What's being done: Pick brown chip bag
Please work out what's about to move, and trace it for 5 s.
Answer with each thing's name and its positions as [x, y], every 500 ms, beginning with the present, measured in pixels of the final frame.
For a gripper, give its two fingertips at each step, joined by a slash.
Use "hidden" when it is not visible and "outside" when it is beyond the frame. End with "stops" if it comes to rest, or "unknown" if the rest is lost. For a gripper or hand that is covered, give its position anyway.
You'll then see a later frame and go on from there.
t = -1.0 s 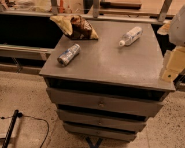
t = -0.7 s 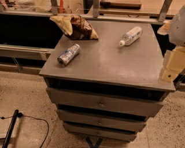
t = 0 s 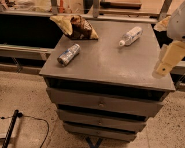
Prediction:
robot gripper: [157, 75]/[154, 28] [140, 55]/[141, 16] [125, 39]/[129, 8] [112, 34]/[123, 7] [102, 34]/[119, 9] [95, 35]/[113, 11] [89, 36]/[106, 13] [82, 37]/[100, 16] [77, 37]/[93, 18] [75, 38]/[90, 20] [74, 39]/[88, 23]

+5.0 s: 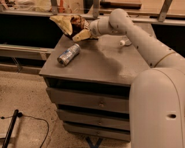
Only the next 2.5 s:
brown chip bag: [76, 27] [71, 29] [67, 29] [66, 24] [76, 16] [84, 10]
robot gripper: [74, 39]/[88, 23] [74, 37]/[81, 25] [73, 35]/[76, 28] [74, 29]/[76, 25] [83, 19]/[85, 15] [91, 12]/[94, 8]

